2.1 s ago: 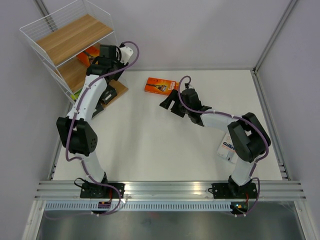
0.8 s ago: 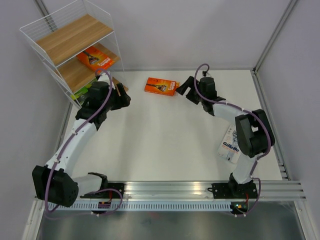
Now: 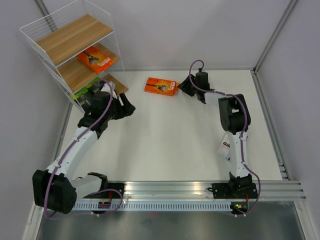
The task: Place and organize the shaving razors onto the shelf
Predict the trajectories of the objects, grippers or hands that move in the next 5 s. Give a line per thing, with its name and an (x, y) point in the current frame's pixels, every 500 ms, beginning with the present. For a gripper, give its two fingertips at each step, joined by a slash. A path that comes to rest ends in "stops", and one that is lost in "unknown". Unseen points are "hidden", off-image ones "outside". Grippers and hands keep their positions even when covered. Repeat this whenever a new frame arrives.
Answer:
orange razor box: (162, 86) (162, 91) (163, 96) (159, 95) (154, 95) (151, 94) (149, 94) (147, 94) (129, 93) (107, 91) (99, 90)
robot's left gripper: (123, 111)/(134, 108) (126, 112)/(136, 107) (149, 122)/(156, 114) (156, 113)/(161, 106) (160, 104)/(164, 98) (163, 107)/(167, 102) (158, 105)/(162, 102) (158, 105)/(160, 103) (138, 99)/(140, 97) (119, 104)/(120, 102) (112, 104)/(114, 102)
robot's right gripper: (178, 87)/(183, 90) (174, 88)/(174, 88) (177, 102)/(177, 102) (175, 106)/(175, 106) (167, 105)/(167, 105) (165, 104)/(165, 104) (164, 105)/(164, 105) (162, 105)/(162, 106) (169, 105)/(172, 112) (174, 112)/(182, 117) (174, 113)/(182, 118)

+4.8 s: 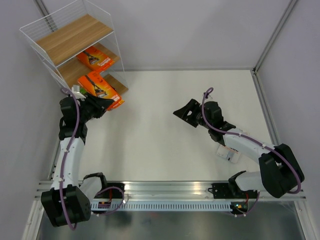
orange razor box: (100, 91) (99, 88) (96, 86) (95, 84) (91, 80) (87, 79) (85, 82) (83, 81) (81, 82) (81, 83) (82, 85)
robot's left gripper: (111, 103)/(113, 100) (109, 100)/(111, 97) (106, 98)/(108, 95) (106, 95)/(107, 92) (104, 91)/(105, 88) (100, 91)/(101, 88) (98, 92)/(98, 90) (94, 91)/(94, 89) (91, 89)/(90, 85) (91, 92)/(87, 81) (91, 95)/(90, 84)
robot's right gripper: (174, 113)/(182, 118) (174, 113)/(182, 119) (174, 114)/(182, 120) (174, 115)/(182, 120) (173, 114)/(181, 119) (150, 89)/(154, 94) (120, 89)/(123, 95) (106, 90)/(110, 96) (106, 89)/(110, 95) (110, 96)/(114, 101) (111, 98)/(115, 103)

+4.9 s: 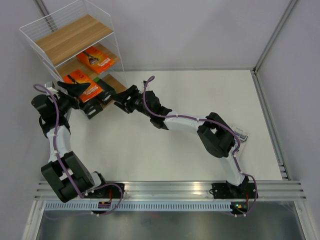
orange razor box: (82, 86) (81, 83) (80, 82) (79, 81) (79, 81) (79, 81) (79, 81) stops
robot's left gripper: (92, 95)/(89, 84) (89, 90)/(84, 80) (87, 88)/(80, 78) (86, 86)/(78, 75) (87, 86)/(79, 76) (85, 88)/(80, 78) (85, 90)/(80, 80) (81, 88)/(78, 77) (81, 89)/(78, 78) (81, 90)/(78, 79) (82, 91)/(80, 80)
robot's right gripper: (111, 97)/(115, 103) (112, 99)/(116, 104) (112, 98)/(116, 104) (102, 83)/(103, 85) (105, 91)/(107, 93) (107, 94)/(109, 96) (107, 96)/(109, 97) (105, 93)/(107, 94) (93, 87)/(94, 87) (88, 93)/(89, 93) (88, 87)/(88, 87)

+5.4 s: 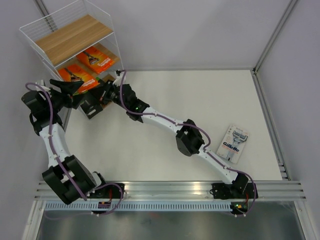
orange razor box: (78, 79) (79, 80) (77, 75) (75, 74) stops
robot's left gripper: (84, 93)/(83, 82) (86, 97)/(85, 85) (79, 87)/(79, 76) (94, 81)/(103, 77) (94, 76)/(107, 78) (93, 79)/(102, 82) (93, 81)/(100, 83) (93, 85)/(94, 85) (91, 87)/(91, 87) (89, 91)/(89, 91) (84, 85)/(84, 85)
robot's right gripper: (90, 91)/(90, 91) (90, 91)/(90, 91) (92, 95)/(92, 95) (123, 98)/(123, 98) (142, 97)/(142, 97) (143, 99)/(143, 99) (143, 101)/(143, 101) (143, 101)/(143, 101) (141, 102)/(141, 102) stops

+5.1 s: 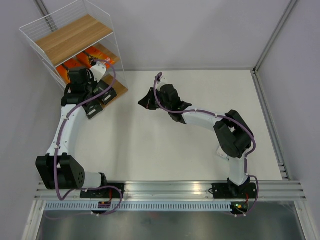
white and blue Gillette razor pack: (233, 143) (233, 143) (233, 143) (233, 143) (231, 143) (219, 137) (195, 126) (186, 124) (181, 118) (163, 86) (138, 49)
robot's left gripper: (84, 86)/(84, 86) (91, 85)/(91, 85) (121, 85)/(136, 88) (150, 111)/(164, 112) (151, 117)/(165, 118) (151, 119)/(165, 120) (163, 120)/(174, 119) (173, 122)/(181, 119) (180, 123)/(184, 121) (178, 114)/(178, 114) (137, 48)/(137, 48)
robot's right gripper: (139, 103)/(139, 103) (139, 103)/(139, 103) (185, 91)/(198, 95) (241, 125)/(255, 137) (233, 136)/(245, 148) (225, 133)/(233, 141) (199, 129)/(202, 131) (194, 127)/(194, 128) (192, 127)/(192, 127) (195, 118)/(204, 122) (204, 111)/(215, 115)

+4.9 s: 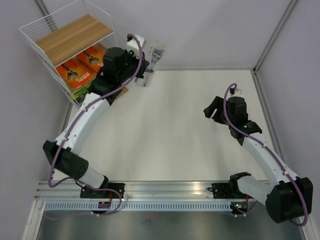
white and blue Gillette razor pack: (150, 64) (111, 39) (80, 33) (72, 37) (78, 38) (78, 36) (79, 35) (79, 39) stops
robot's left gripper: (148, 63)/(148, 63) (104, 26)/(104, 26) (79, 28)/(79, 28) (74, 30)/(75, 32) (74, 25)/(84, 41) (61, 18)/(78, 32) (65, 23)/(81, 35) (61, 20)/(82, 28) (82, 29)/(99, 33) (120, 74)/(135, 78) (120, 120)/(133, 124)
robot's right gripper: (204, 110)/(216, 115) (204, 111)/(215, 114) (198, 112)/(209, 116) (196, 106)/(206, 110) (196, 103)/(207, 108) (200, 103)/(211, 108) (200, 108)/(211, 112) (200, 108)/(211, 113) (200, 110)/(211, 115) (210, 99)/(227, 104) (218, 108)/(233, 113)

